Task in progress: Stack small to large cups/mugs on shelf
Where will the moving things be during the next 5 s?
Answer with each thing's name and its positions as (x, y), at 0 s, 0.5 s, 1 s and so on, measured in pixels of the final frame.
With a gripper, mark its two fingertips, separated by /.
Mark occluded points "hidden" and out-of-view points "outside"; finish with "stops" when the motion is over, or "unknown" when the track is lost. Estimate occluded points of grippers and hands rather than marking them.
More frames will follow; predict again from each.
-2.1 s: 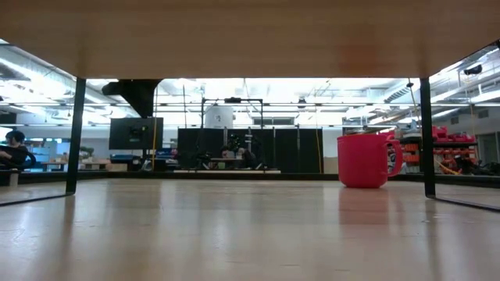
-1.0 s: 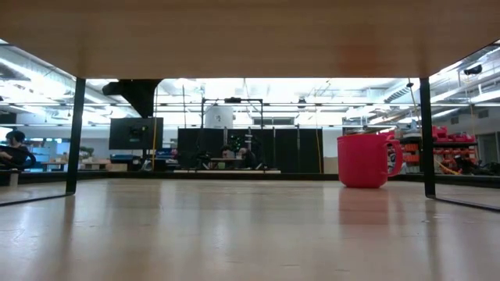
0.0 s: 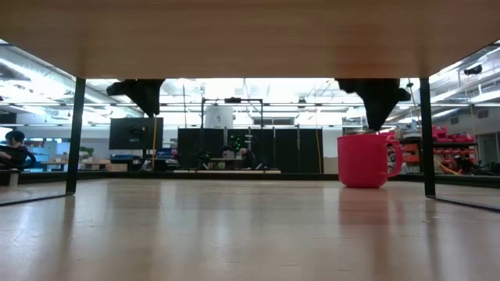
pink mug: (367, 161) (367, 161) (367, 161) (365, 161) (367, 161) (367, 161) (371, 160) (372, 160) (353, 159) (337, 156) (323, 152)
left gripper: (152, 117)/(158, 115) (151, 118)/(157, 116) (151, 118)/(157, 116) (151, 118)/(157, 116) (151, 118)/(157, 116) (151, 118)/(157, 116) (151, 118)/(157, 115) (151, 117)/(158, 115) (153, 116)/(160, 113) (158, 114)/(165, 111) (177, 110)/(183, 105)
right gripper: (376, 132)/(372, 129) (370, 145)/(368, 141) (369, 146)/(367, 142) (368, 146)/(366, 143) (374, 151)/(372, 148) (372, 151)/(371, 148) (377, 148)/(377, 146) (378, 146)/(379, 145) (368, 144)/(372, 144) (357, 143)/(362, 144) (346, 143)/(349, 144)

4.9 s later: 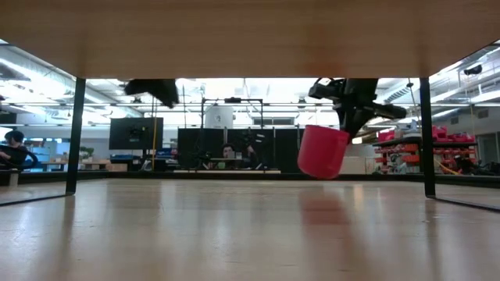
pink mug: (323, 152) (324, 153) (326, 153) (335, 156) (344, 159) stops
left gripper: (172, 108)/(178, 104) (191, 115)/(198, 110) (205, 116)/(212, 110) stops
right gripper: (345, 143)/(348, 144) (346, 144)/(349, 144) (347, 144)/(350, 145) (354, 145)/(358, 145) (360, 146)/(364, 146) (359, 146)/(365, 146) (355, 141)/(360, 141) (357, 122)/(362, 125) (362, 100)/(365, 105) (379, 138)/(381, 145) (366, 138)/(370, 143)

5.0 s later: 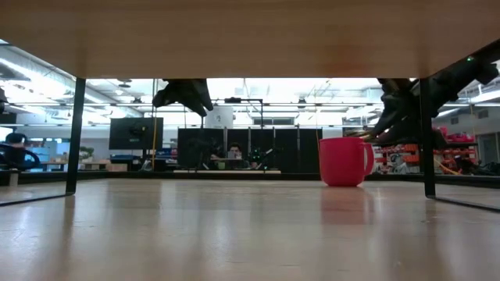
left gripper: (205, 116)/(212, 110) (205, 116)/(212, 109) (206, 116)/(213, 109) (206, 116)/(213, 109) (207, 116)/(214, 109) (207, 116)/(215, 108) (208, 115)/(215, 108) (208, 115)/(216, 108) (220, 107)/(226, 100) (230, 101)/(235, 94) (232, 106)/(238, 99)
right gripper: (366, 138)/(370, 143) (362, 143)/(369, 149) (356, 141)/(362, 148) (351, 141)/(359, 148) (346, 142)/(355, 151) (343, 141)/(354, 150) (342, 145)/(346, 149) (341, 143)/(344, 148) (338, 119)/(340, 125) (364, 117)/(367, 120) (368, 141)/(372, 144)

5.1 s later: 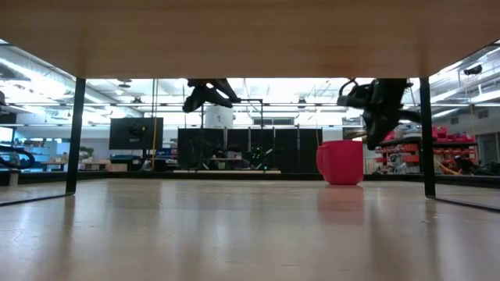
pink mug: (341, 162) (325, 162) (306, 162) stops
left gripper: (232, 108)/(238, 101) (231, 108)/(236, 101) (232, 108)/(238, 101) (234, 108)/(239, 101) (225, 115)/(230, 108) (221, 117)/(227, 110) stops
right gripper: (368, 147)/(371, 150) (343, 155)/(346, 158) (324, 147)/(327, 149) (327, 122)/(329, 124) (310, 89)/(315, 92) outside outside (320, 138)/(327, 137) (313, 146)/(321, 146) (315, 146)/(323, 146) (318, 148)/(324, 148)

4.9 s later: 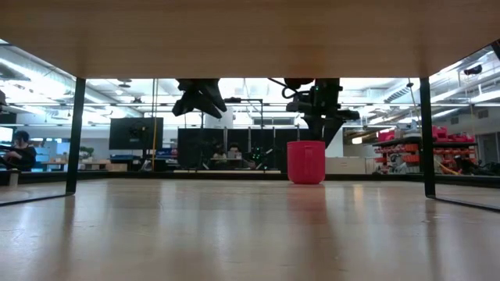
pink mug: (306, 162) (305, 162) (305, 162) (317, 121) (324, 57) hidden hidden hidden hidden hidden hidden
right gripper: (317, 148)/(324, 148) (320, 148)/(323, 148) (319, 148)/(322, 148) (324, 120)/(327, 120) outside outside outside outside outside outside outside

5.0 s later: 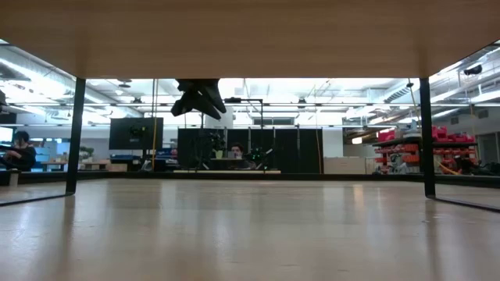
left gripper: (220, 119)/(226, 112) (220, 119)/(226, 112) (220, 119)/(226, 112) (220, 119)/(226, 112) (220, 119)/(226, 112) (220, 119)/(226, 112) (220, 119)/(226, 112) (220, 119)/(226, 112) (220, 119)/(226, 112) (223, 105)/(230, 97) outside

